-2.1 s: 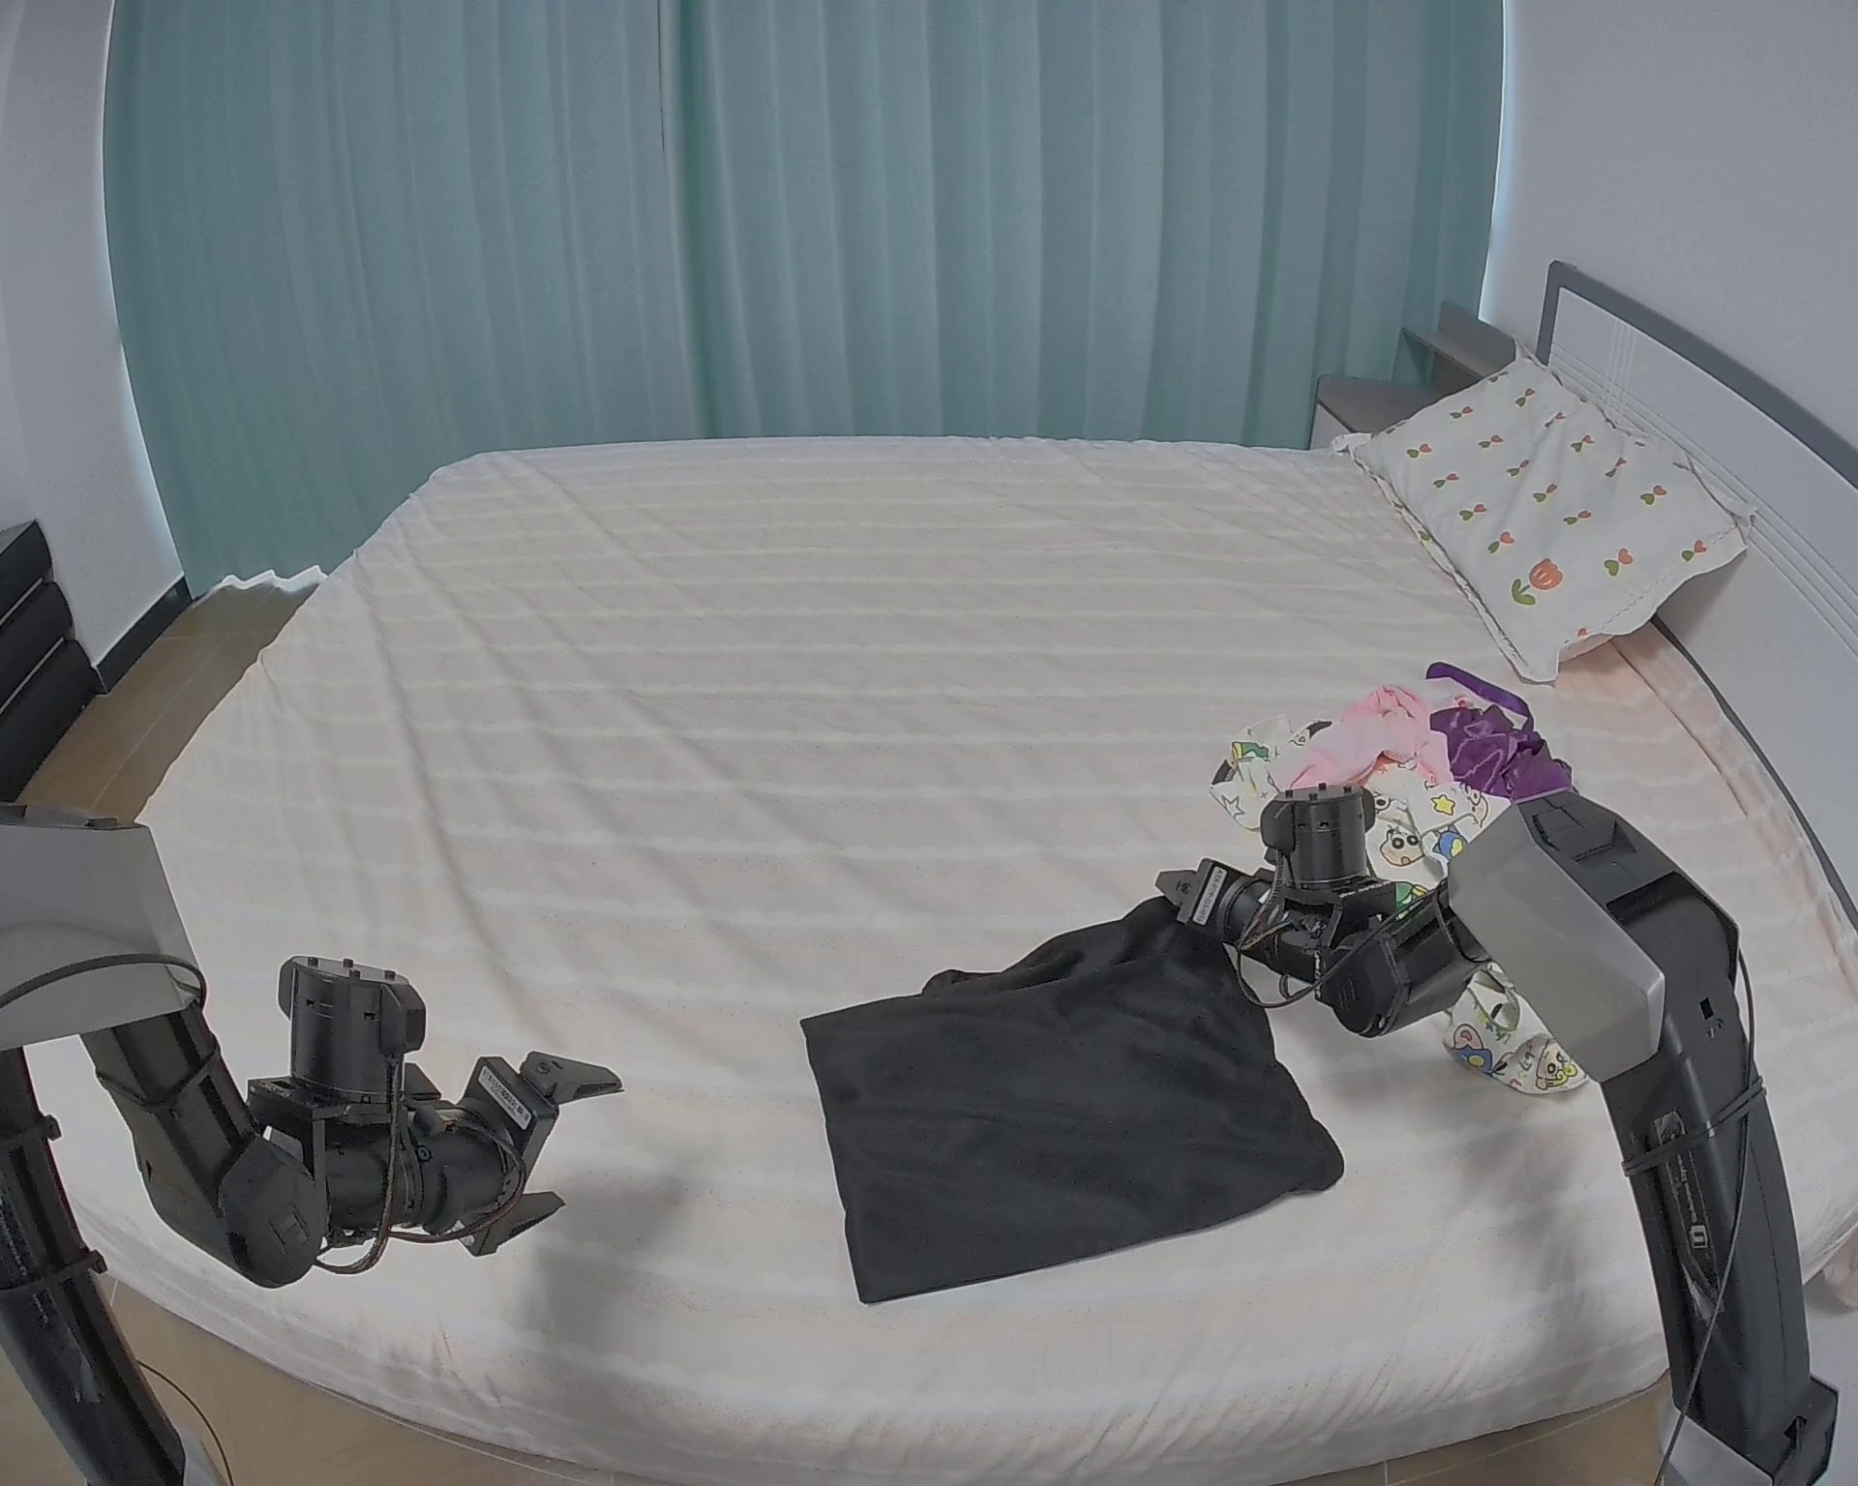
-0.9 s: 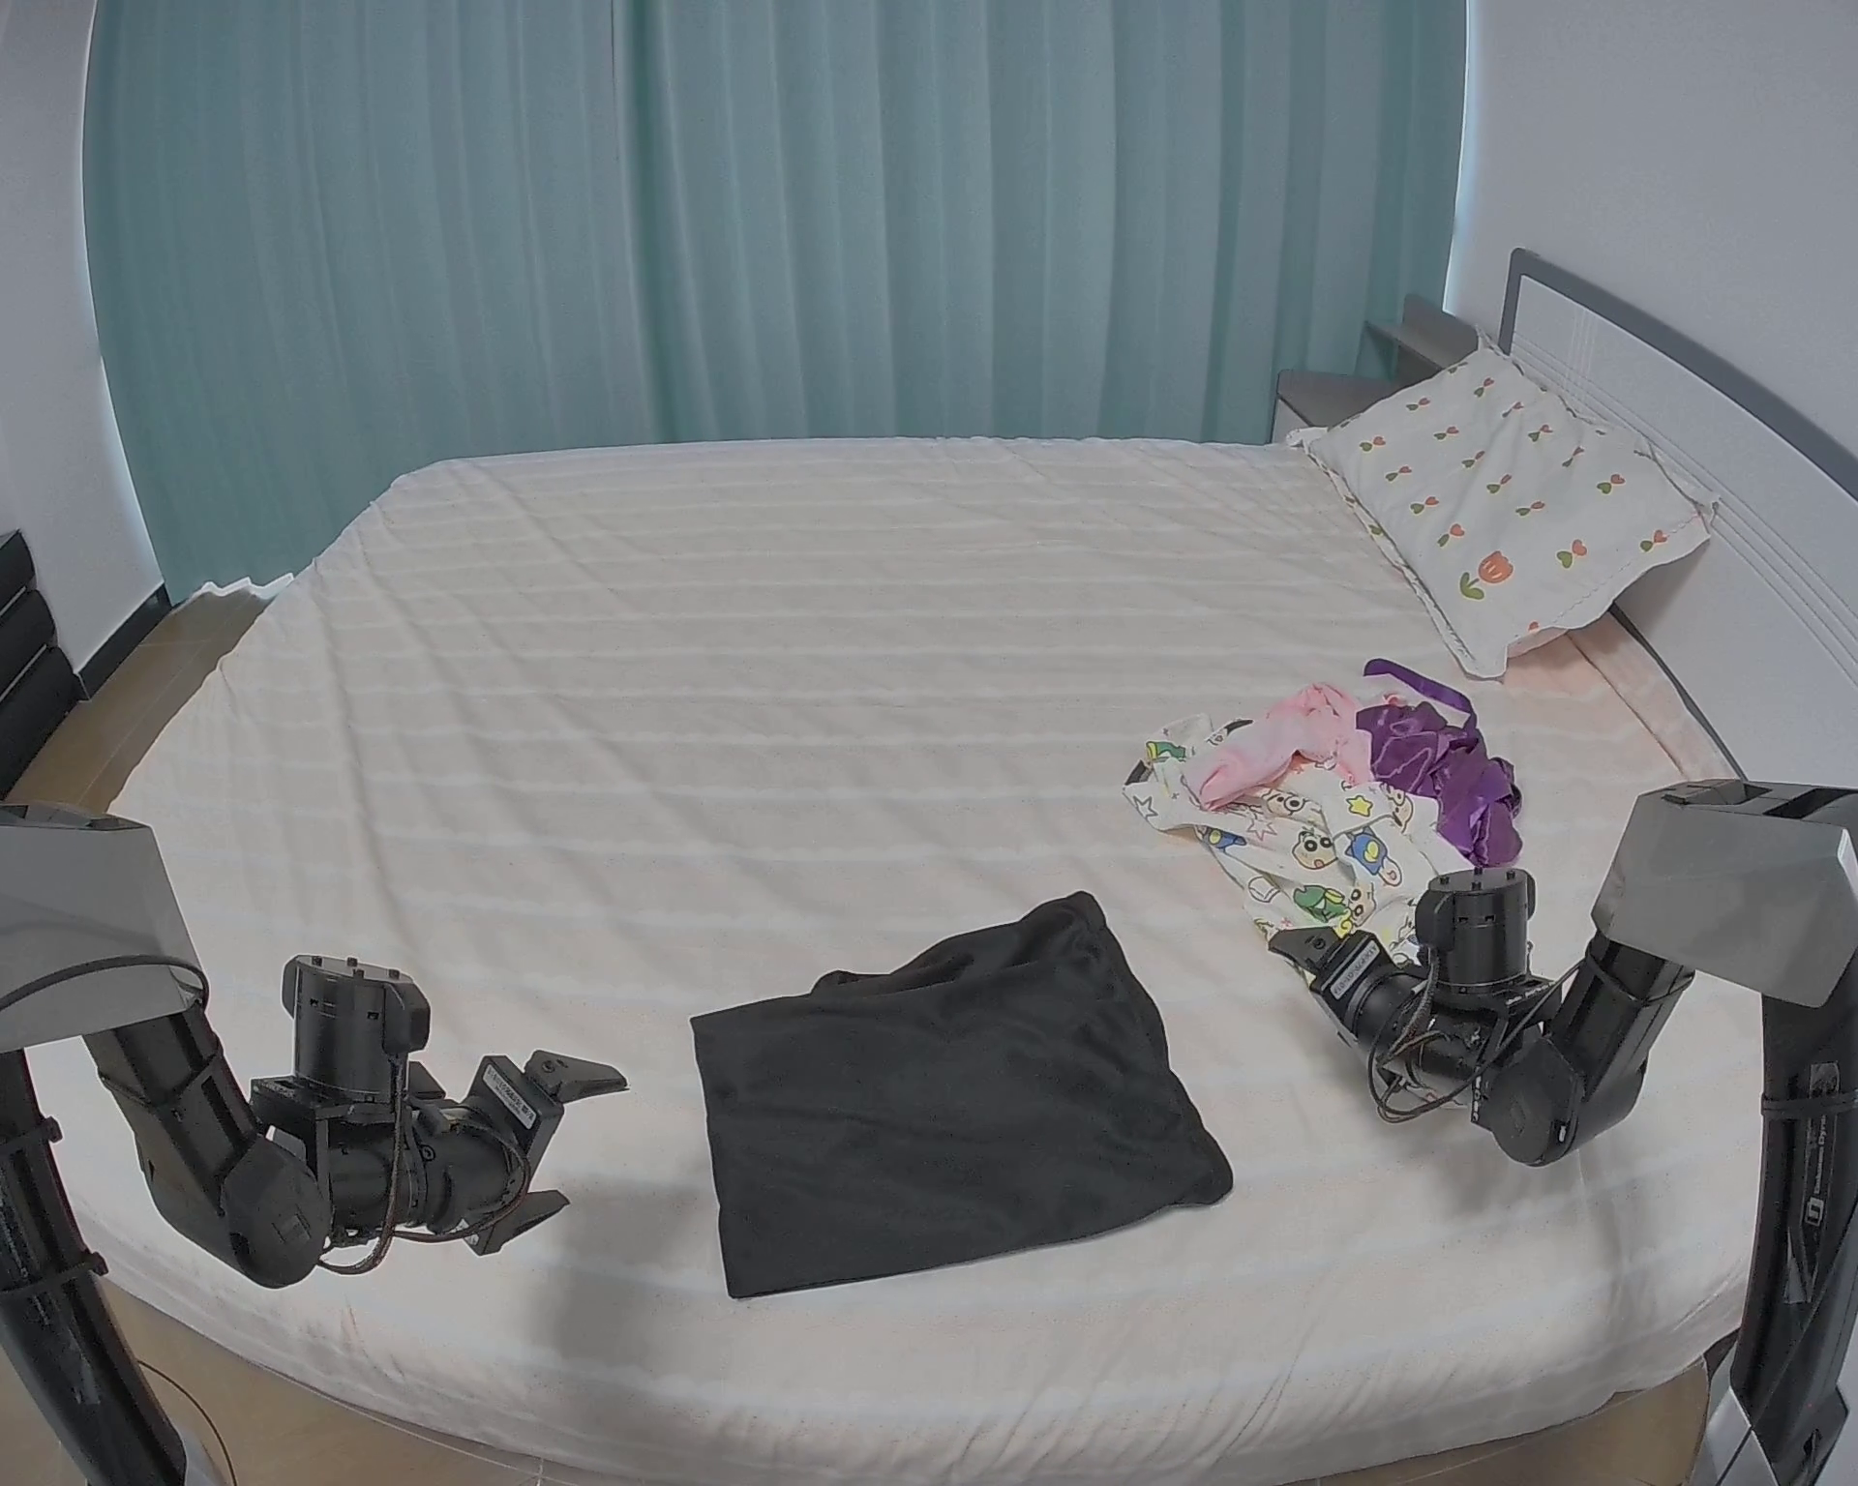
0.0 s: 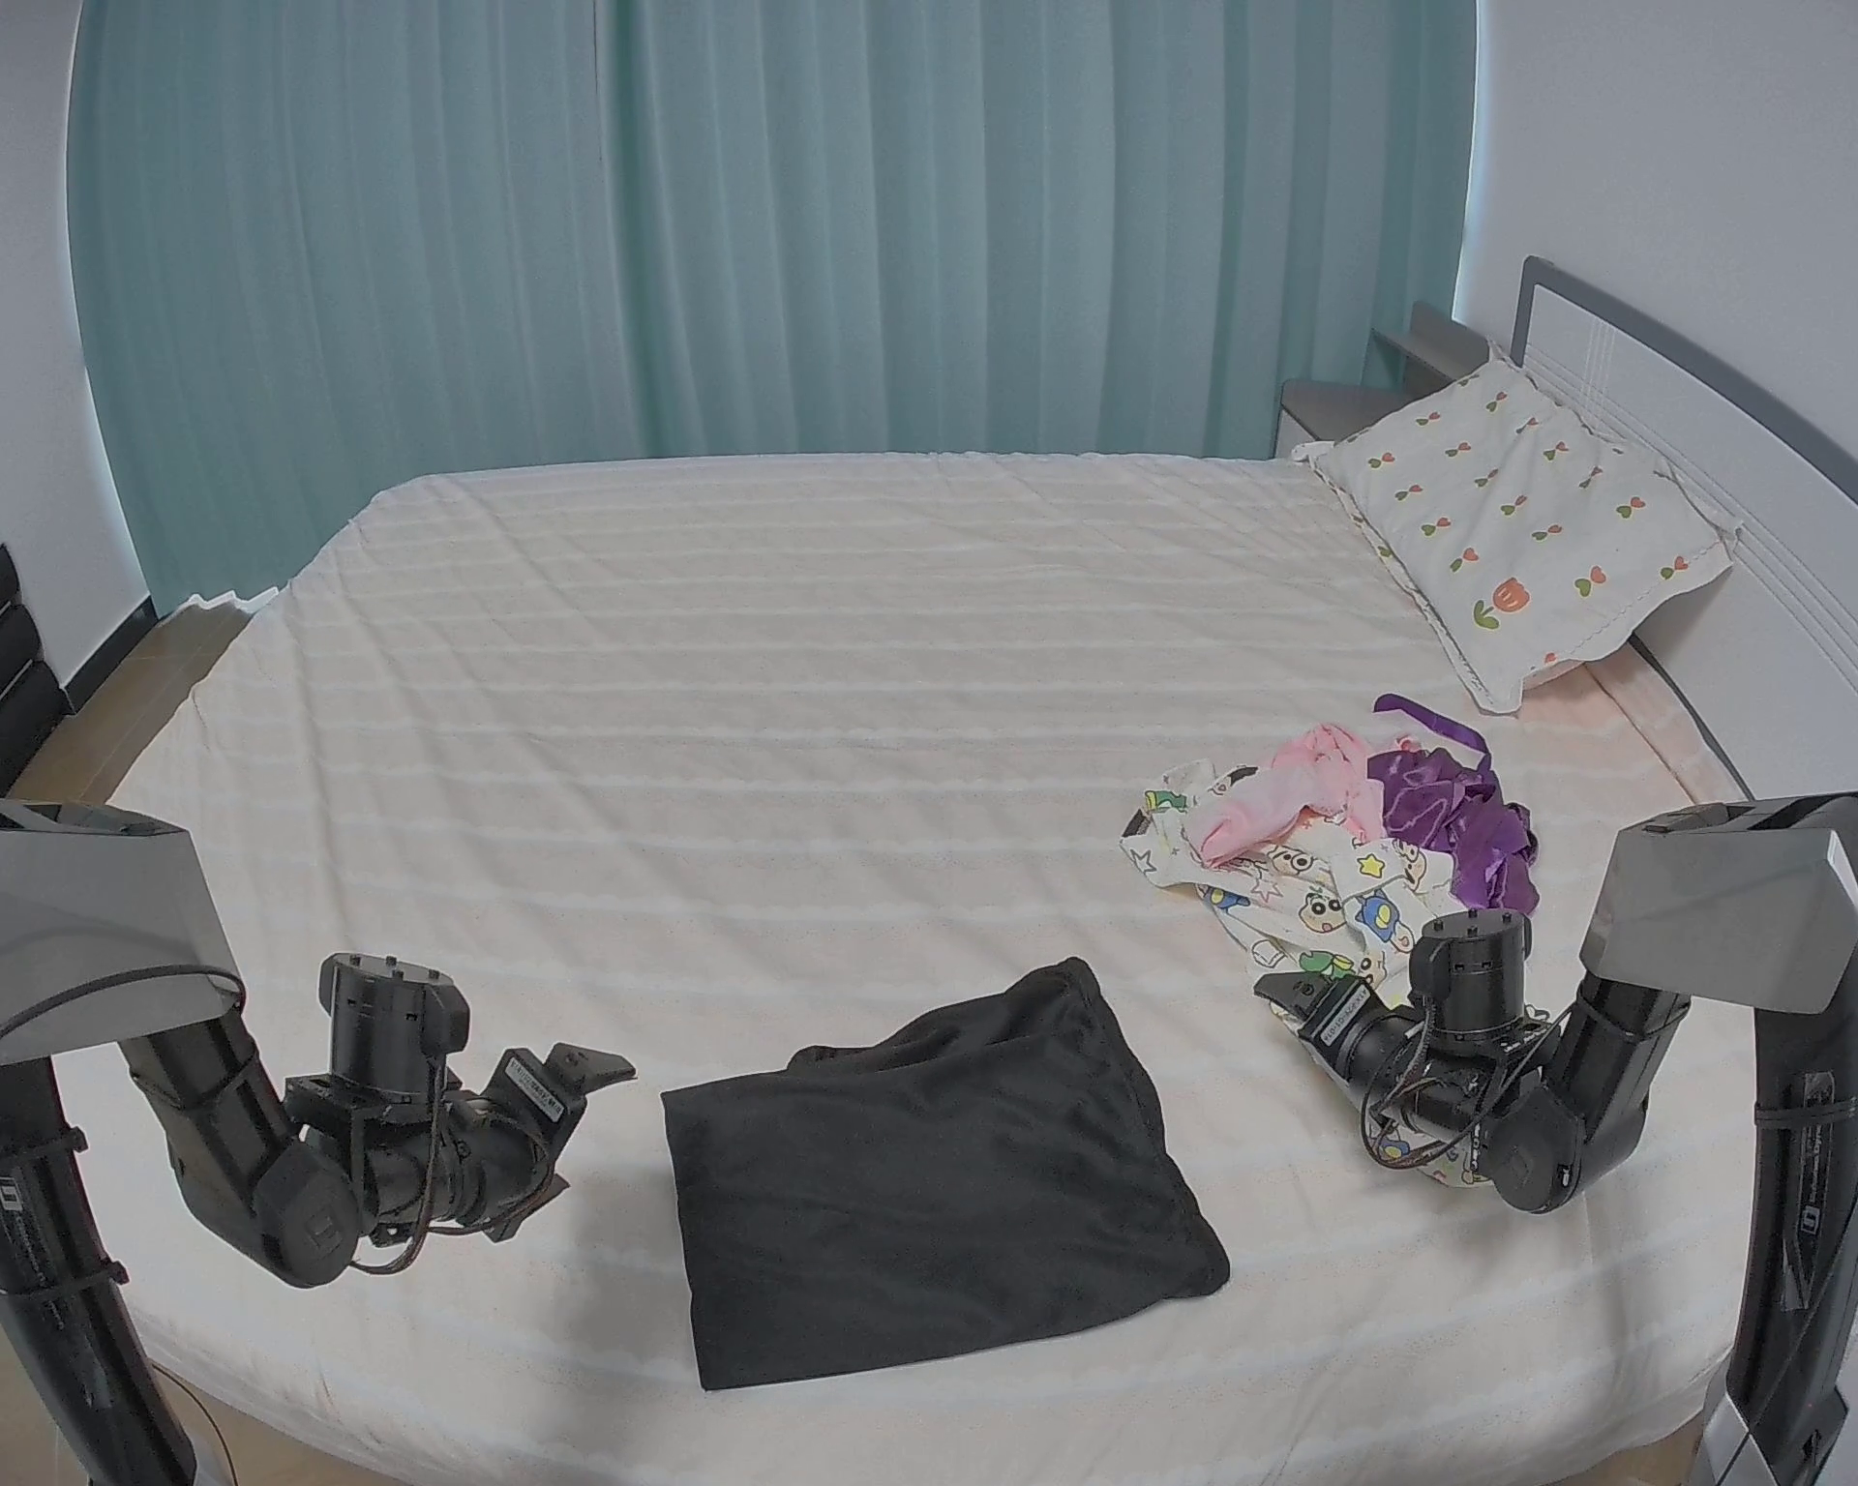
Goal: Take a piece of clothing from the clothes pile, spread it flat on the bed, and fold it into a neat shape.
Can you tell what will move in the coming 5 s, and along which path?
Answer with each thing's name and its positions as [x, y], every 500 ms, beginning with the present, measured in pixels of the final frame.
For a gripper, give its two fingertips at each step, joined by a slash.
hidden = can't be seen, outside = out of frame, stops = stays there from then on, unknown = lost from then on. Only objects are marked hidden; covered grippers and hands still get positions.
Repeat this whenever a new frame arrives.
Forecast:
robot's left gripper: [564, 1181]/[628, 1071] [622, 1116]/[717, 1044] [650, 1117]/[755, 1062] [670, 1075]/[676, 1072] [648, 1070]/[654, 1067] [619, 1096]/[687, 1051] [587, 1112]/[671, 1031] [572, 1114]/[654, 1031] [567, 1122]/[650, 1039] [589, 1159]/[676, 1079] [640, 1193]/[751, 1160]
robot's right gripper: [1265, 983]/[1333, 1065] [1257, 996]/[1327, 1076] [1258, 994]/[1328, 1074] [1260, 995]/[1329, 1074] [1225, 1064]/[1306, 1121] [1167, 1176]/[1260, 1192] [1156, 1224]/[1254, 1212] [1129, 1270]/[1215, 1251] [1194, 1279]/[1200, 1278] [1160, 1263]/[1256, 1252] [1189, 1207]/[1280, 1217]

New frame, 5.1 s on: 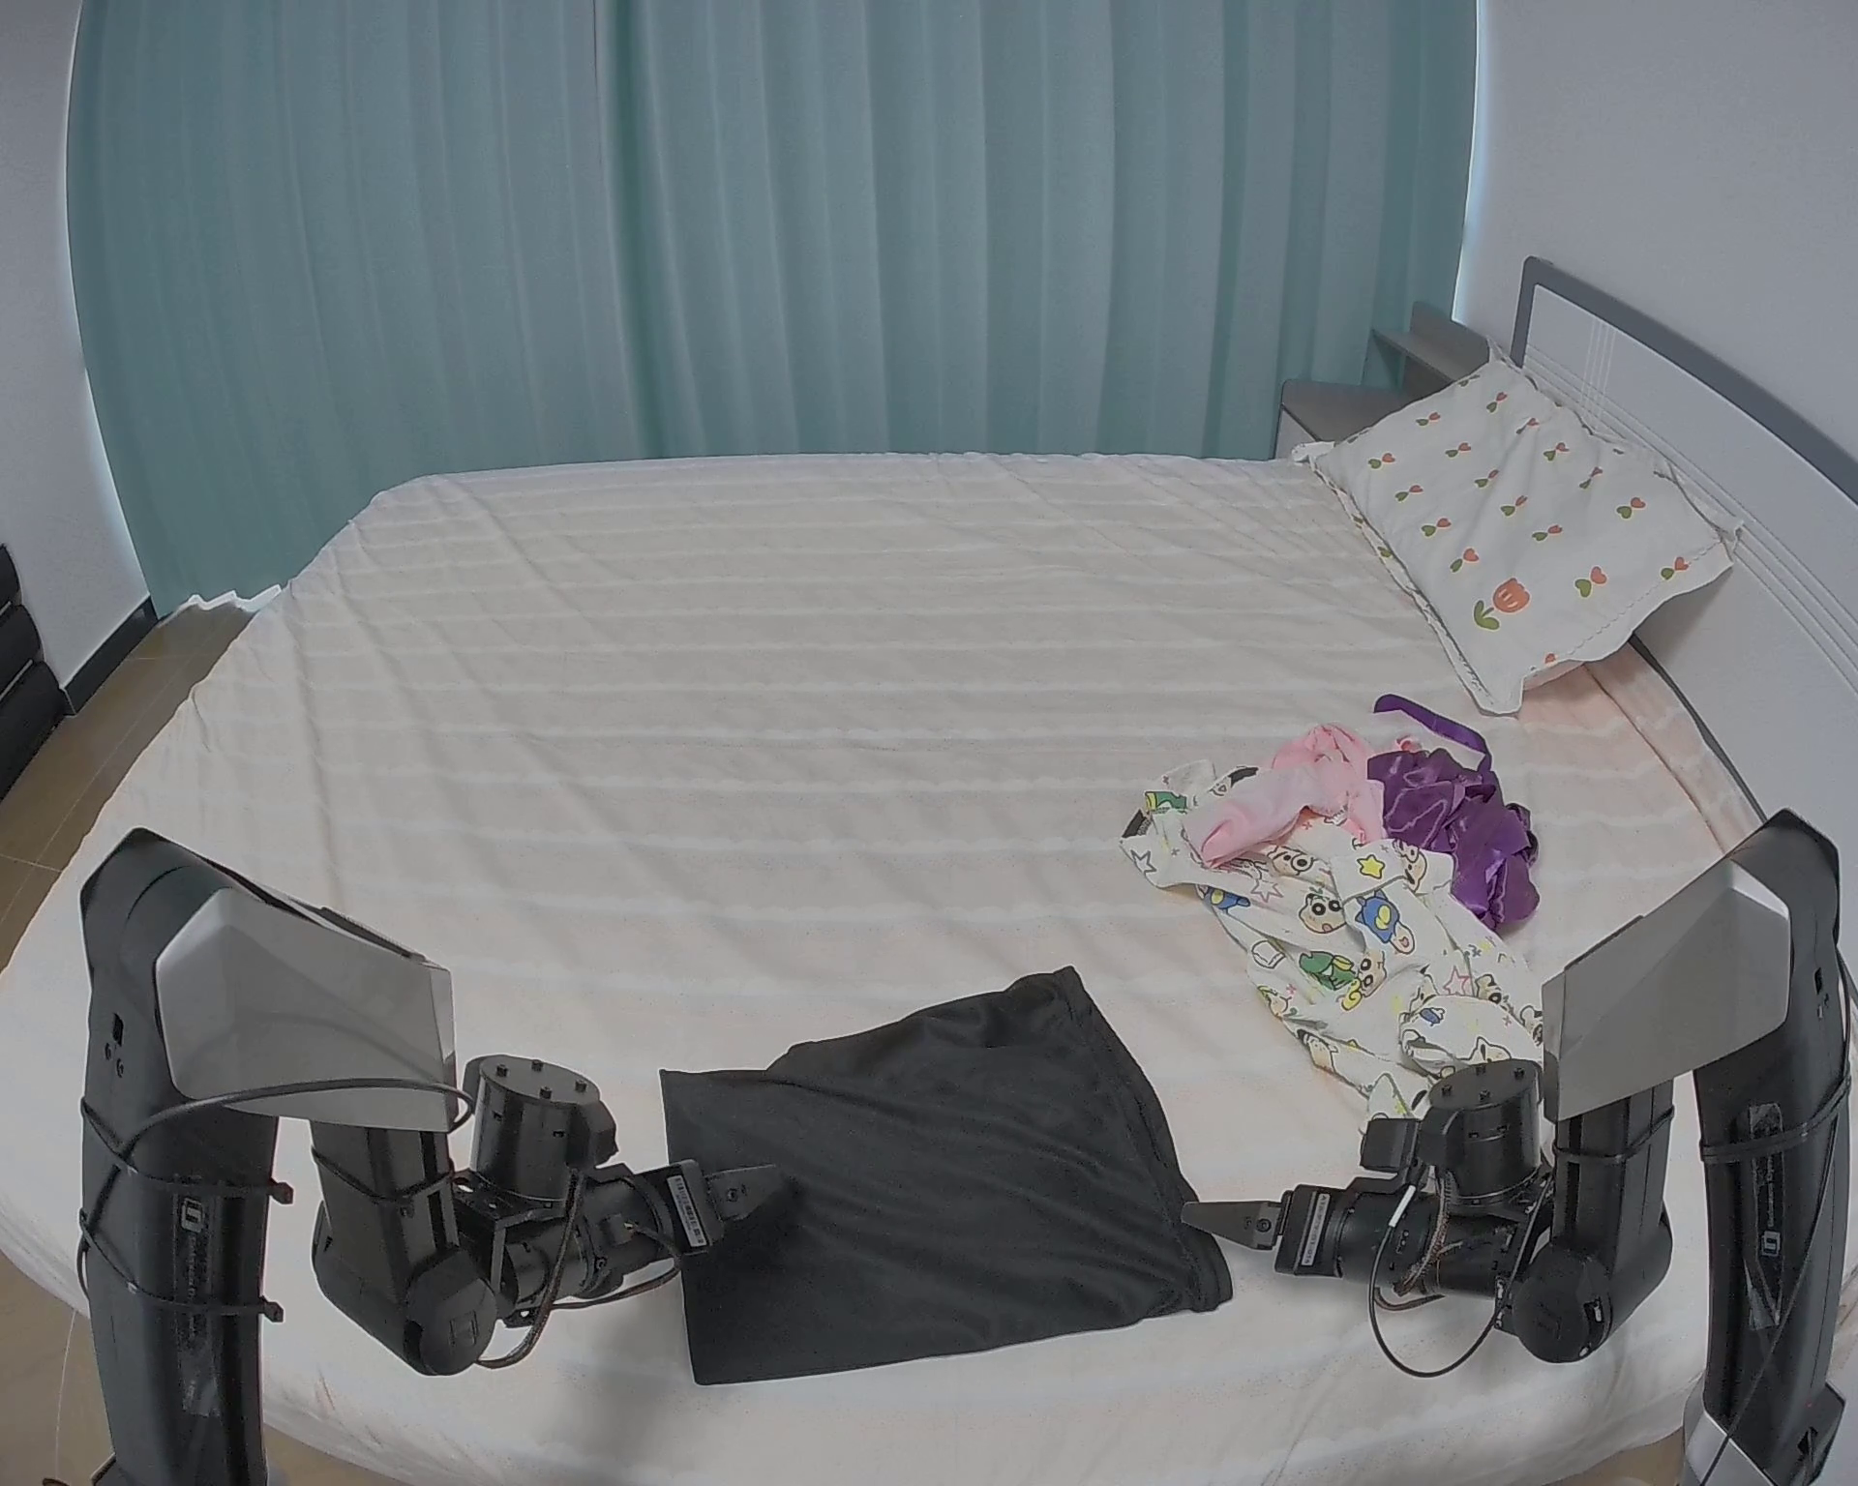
black folded garment: [935, 1187] [935, 1187] [935, 1187] [929, 1187] [922, 1165] [914, 1144] [900, 1132] [891, 1141] [858, 1149] [850, 1163] [852, 1173]
robot's left gripper: [655, 1201]/[768, 1173] [670, 1201]/[789, 1190] [717, 1189]/[806, 1181] [739, 1200]/[748, 1198] [733, 1216]/[742, 1215] [731, 1207]/[740, 1206] [701, 1153]/[709, 1150] [680, 1139]/[689, 1136] [649, 1130]/[657, 1127] [640, 1132]/[648, 1129] [591, 1148]/[688, 1093]
robot's right gripper: [1190, 1206]/[1281, 1217] [1195, 1194]/[1284, 1206] [1197, 1178]/[1286, 1192] [1199, 1178]/[1287, 1193] [1198, 1181]/[1285, 1196] [1196, 1174]/[1283, 1191] [1196, 1175]/[1282, 1193] [1192, 1163]/[1277, 1186] stops

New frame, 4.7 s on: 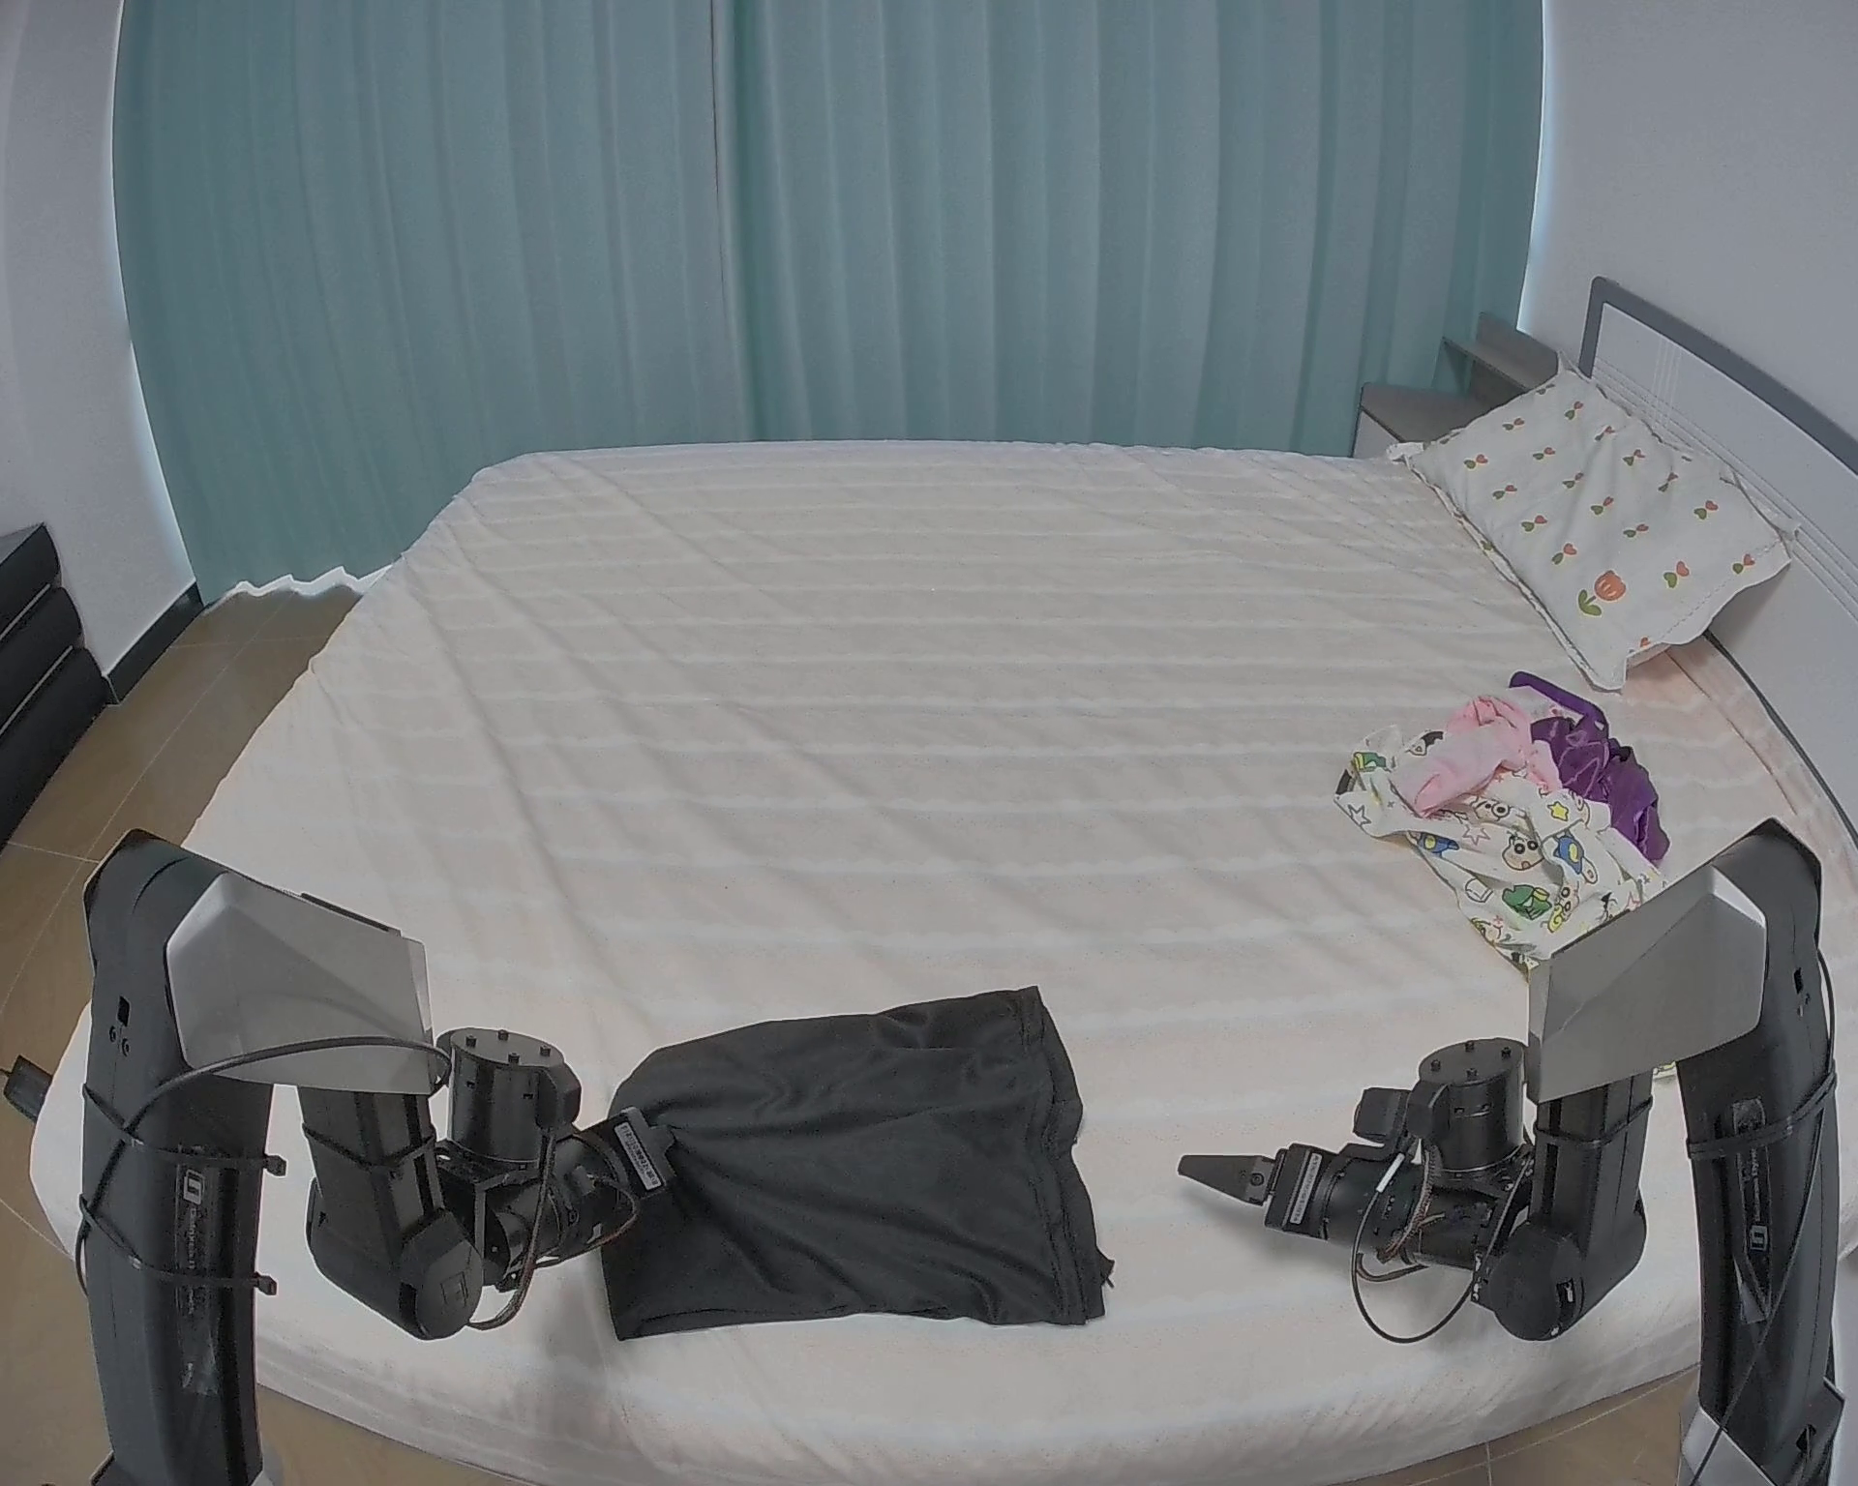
robot's left gripper: [630, 1147]/[661, 1134] [569, 1107]/[660, 1045] [592, 1101]/[683, 1041] [642, 1074]/[650, 1069] [625, 1046]/[632, 1040] [626, 1052]/[632, 1046] [627, 1059]/[633, 1053] [622, 1074]/[629, 1069] [581, 1106]/[663, 1043] [553, 1095]/[631, 1021] [550, 1090]/[626, 1015]
robot's right gripper: [1190, 1157]/[1274, 1181] [1190, 1155]/[1274, 1180] [1189, 1141]/[1270, 1172] [1182, 1108]/[1261, 1142] [1092, 1099]/[1181, 1133] [1002, 1206]/[1108, 1199] [1063, 1263]/[1070, 1261] [1085, 1268]/[1093, 1265] [1037, 1248]/[1155, 1218] [1044, 1024]/[1157, 1043] [992, 984]/[1101, 1016]

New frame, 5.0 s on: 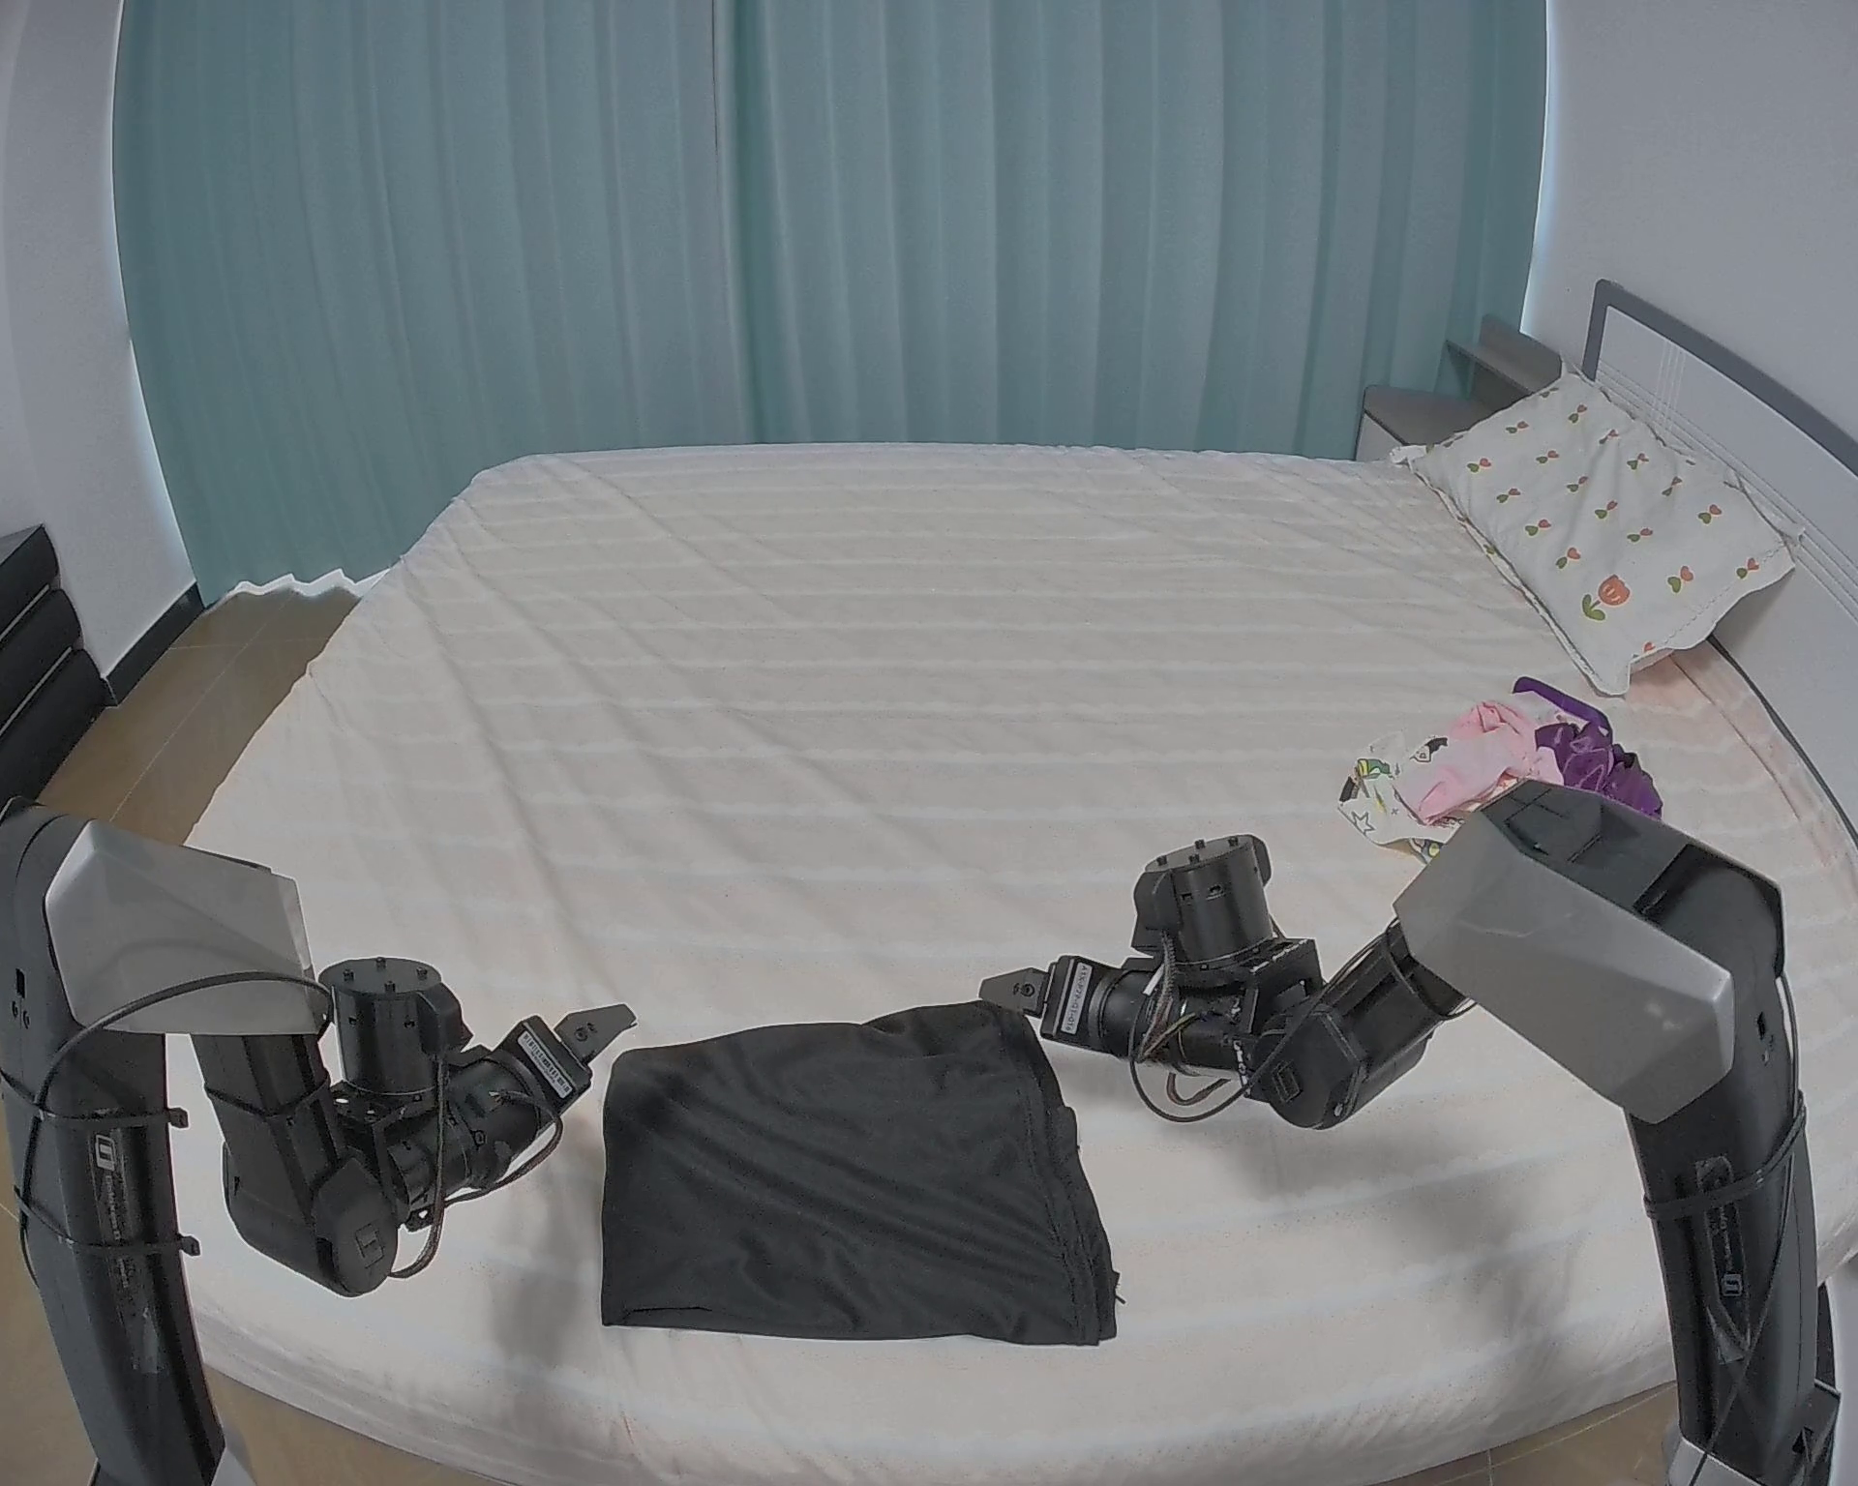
black folded garment: [851, 1178] [851, 1217] [855, 1214] [866, 1199] stops
robot's left gripper: [550, 1090]/[626, 1015] [552, 1094]/[628, 1019] [553, 1097]/[629, 1022] [553, 1099]/[629, 1025] [563, 1092]/[634, 1010] [640, 1107]/[718, 1025] [629, 1157]/[729, 1104] [559, 1020]/[650, 946] [380, 951]/[473, 874] [181, 1007]/[267, 934] [25, 1148]/[98, 1114]
robot's right gripper: [992, 984]/[1101, 1016] [957, 1019]/[1064, 1046] [1013, 1020]/[1019, 1022] [1042, 961]/[1047, 964] [1021, 954]/[1092, 988] [1043, 948]/[1140, 998] [1117, 918]/[1210, 980] [1216, 890]/[1309, 962] [1447, 832]/[1533, 900] [1727, 968]/[1780, 994] [1771, 1159]/[1836, 1134]

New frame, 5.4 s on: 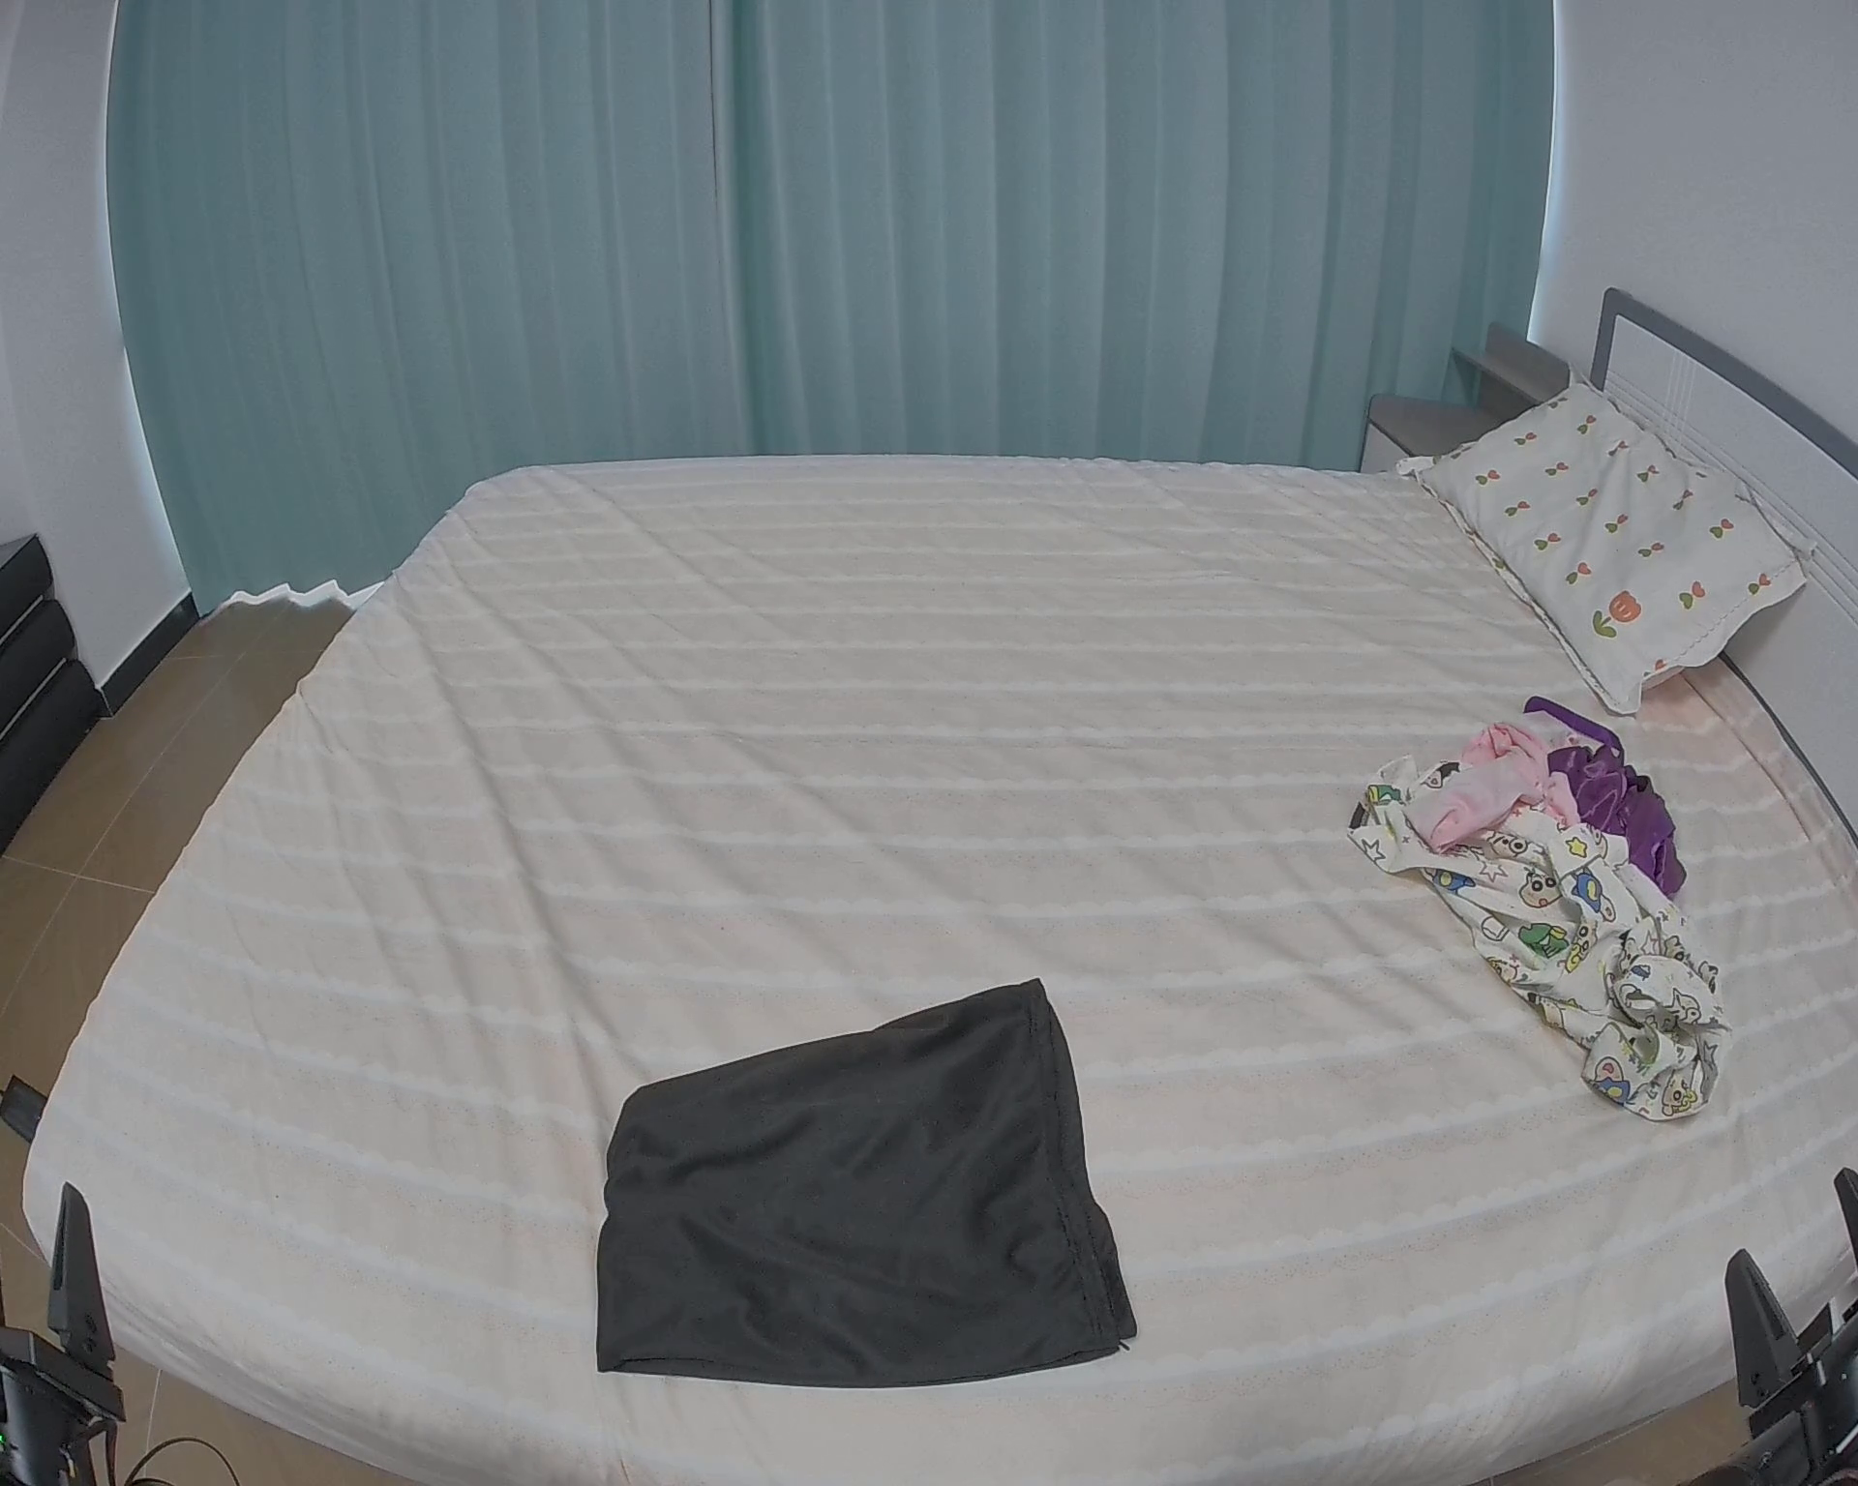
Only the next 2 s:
robot's left gripper: outside/[72, 1190] [59, 1217]/[174, 1269] [97, 1242]/[230, 1318] stops
robot's right gripper: [1744, 1248]/[1841, 1173] [1734, 1268]/[1837, 1177] [1773, 1224]/outside [1745, 1257]/[1848, 1164] [1736, 1262]/[1837, 1188]

